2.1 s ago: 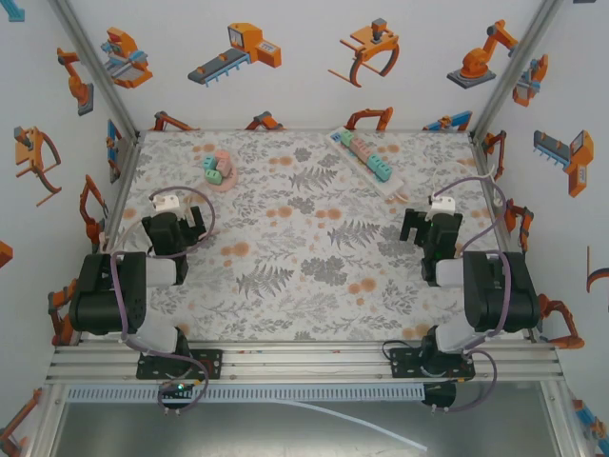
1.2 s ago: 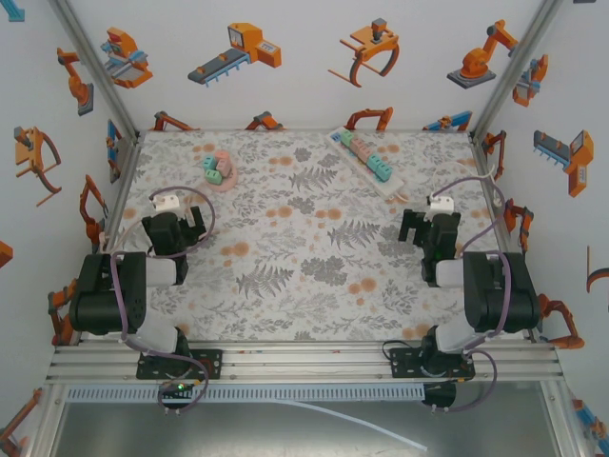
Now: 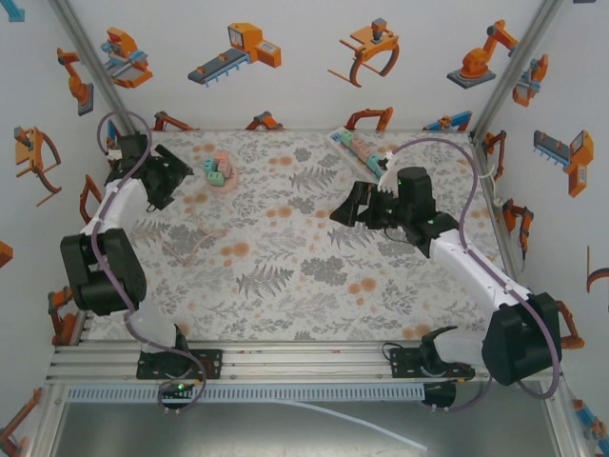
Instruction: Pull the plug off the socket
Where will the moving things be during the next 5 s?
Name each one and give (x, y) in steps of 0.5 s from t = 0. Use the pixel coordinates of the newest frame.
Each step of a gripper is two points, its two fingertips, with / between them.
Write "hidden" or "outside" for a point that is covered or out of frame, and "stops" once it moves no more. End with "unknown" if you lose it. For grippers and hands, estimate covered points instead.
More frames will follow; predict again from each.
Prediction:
round pink socket: (222, 177) (222, 177) (222, 177) (229, 182) (245, 193) (277, 220) (286, 242) stops
brownish pink plug: (224, 168) (224, 168) (224, 168) (231, 172) (248, 183) (281, 211) (290, 235) (291, 239) stops
salmon pink plug: (222, 157) (222, 157) (222, 157) (228, 162) (243, 173) (279, 200) (291, 222) (292, 226) hidden hidden hidden
teal plug: (209, 164) (209, 164) (209, 164) (216, 170) (232, 186) (267, 209) (279, 229) stops
light green plug: (214, 177) (214, 177) (215, 178) (223, 183) (242, 194) (271, 224) (277, 244) stops
robot's left gripper: (163, 187)/(179, 166) (179, 192)/(189, 180) (183, 190)/(198, 183) (197, 187)/(203, 187) (215, 201)/(217, 201) (255, 230)/(256, 231) (261, 241)/(265, 249) (255, 210)/(269, 225) (233, 222)/(258, 212) (226, 232)/(251, 218) (221, 233)/(246, 220)
robot's right gripper: (337, 198)/(358, 202) (340, 198)/(362, 202) (339, 196)/(361, 200) (339, 195)/(361, 198) (346, 196)/(370, 197) (353, 201)/(378, 201) (355, 204)/(381, 204) (348, 193)/(375, 195) (295, 203)/(319, 194) (283, 215)/(310, 214) (289, 212)/(311, 215)

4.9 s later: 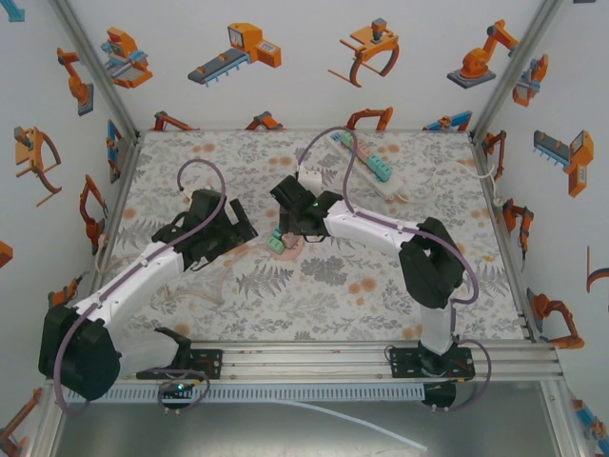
brownish pink plug: (290, 240) (290, 241) (293, 243) hidden (296, 232) (327, 231) (347, 251) (346, 287) (343, 295) stops
robot's left gripper: (220, 232)/(246, 220) (223, 231)/(249, 219) (228, 233)/(254, 221) (244, 231)/(265, 220) (234, 225)/(258, 215) (237, 208)/(263, 203) (260, 220)/(279, 234) (280, 240)/(295, 262) (282, 238)/(298, 261) (270, 225)/(293, 244) (256, 218)/(285, 233)
robot's right gripper: (290, 212)/(311, 214) (292, 217)/(307, 220) (295, 219)/(307, 223) (294, 211)/(305, 212) (293, 203)/(304, 204) (317, 184)/(328, 186) (358, 226)/(366, 229) (347, 260)/(354, 263) (342, 264)/(354, 269) (349, 238)/(365, 239) (320, 208)/(339, 195)

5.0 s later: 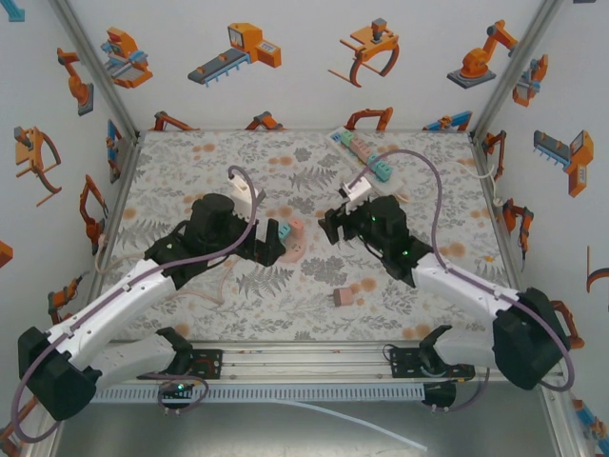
salmon pink plug: (296, 227) (296, 227) (297, 228) hidden hidden hidden hidden hidden hidden (291, 218) (290, 202)
robot's left gripper: (256, 218)/(285, 233) (247, 221)/(278, 232) (245, 227)/(276, 238) (244, 229)/(275, 240) (244, 234)/(276, 241) (240, 234)/(272, 236) (228, 245)/(248, 231) (238, 242)/(254, 232) (248, 243)/(260, 234) (248, 243)/(260, 234) (237, 247)/(253, 236)
robot's right gripper: (319, 207)/(339, 195) (294, 209)/(309, 196) (288, 218)/(300, 207) (285, 219)/(291, 213) (282, 220)/(288, 213) (281, 219)/(288, 213) (281, 221)/(289, 216) (281, 222)/(288, 217) (281, 222)/(288, 216) (280, 209)/(287, 203) (284, 191)/(292, 185)

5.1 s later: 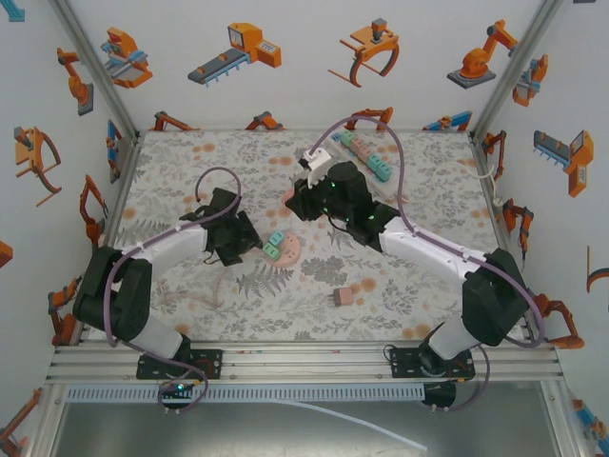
salmon pink plug: (290, 199) (316, 204) (358, 253) (367, 290) (365, 296) stops
robot's left gripper: (235, 246)/(253, 235) (228, 217)/(251, 207) (242, 220)/(265, 241) (270, 245)/(280, 281) (268, 242)/(281, 277) (261, 235)/(277, 270) (244, 206)/(274, 230) (239, 201)/(273, 208) (258, 213)/(289, 226) (264, 212)/(291, 227) (276, 218)/(287, 224)
robot's right gripper: (285, 188)/(293, 183) (318, 183)/(328, 182) (369, 241)/(375, 246) (374, 277)/(380, 284) (372, 279)/(382, 291) (387, 244)/(399, 254) (340, 191)/(356, 192) (302, 214)/(319, 217) (298, 232)/(313, 236) stops

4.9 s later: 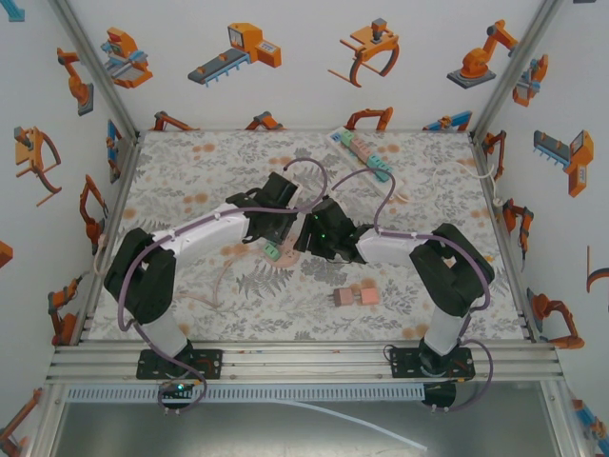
teal plug: hidden hidden hidden (263, 223) (261, 256) (287, 283) (306, 292) (313, 296) stops
robot's left gripper: (275, 216)/(288, 223) (278, 219)/(288, 224) (275, 215)/(285, 220) (254, 200)/(265, 203) (243, 240)/(251, 239) (273, 266)/(280, 264) (298, 282)/(304, 278) (298, 278)/(310, 273) (264, 239)/(280, 234) (231, 236)/(244, 222) (242, 243)/(257, 222)
robot's right gripper: (301, 232)/(315, 237) (301, 232)/(316, 237) (301, 232)/(316, 237) (302, 226)/(317, 232) (317, 203)/(331, 210) (327, 212)/(341, 219) (329, 214)/(343, 220) (334, 211)/(348, 218) (332, 205)/(348, 209) (303, 195)/(322, 193) (296, 218)/(315, 217)

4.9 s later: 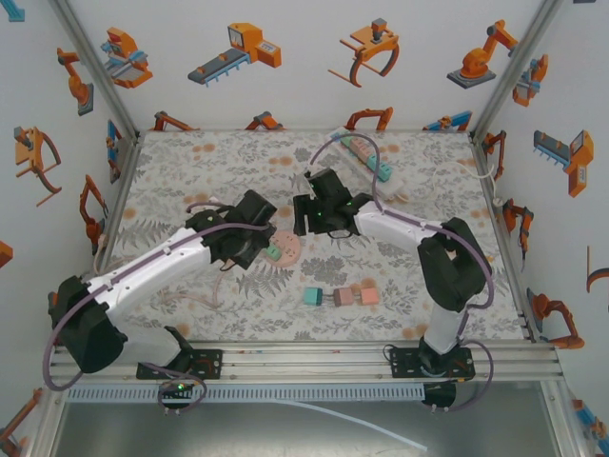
light green plug: (272, 251) (272, 252) (273, 252) (271, 252) (267, 247) (263, 234) (269, 239) (283, 265) (285, 281) (288, 297) (290, 299)
robot's left gripper: (241, 242)/(255, 224) (250, 246)/(263, 228) (253, 248)/(262, 237) (253, 245)/(259, 236) (248, 241)/(255, 233) (243, 227)/(250, 218) (244, 216)/(251, 211) (281, 260)/(287, 258) (272, 280)/(279, 278) (278, 280)/(286, 278) (270, 277)/(286, 273)
robot's right gripper: (295, 215)/(314, 213) (293, 230)/(311, 230) (293, 228)/(310, 230) (291, 228)/(308, 230) (283, 230)/(298, 228) (283, 229)/(299, 227) (293, 225)/(312, 223) (325, 212)/(343, 215) (327, 212)/(345, 214) (326, 212)/(344, 214) (333, 209)/(352, 211)

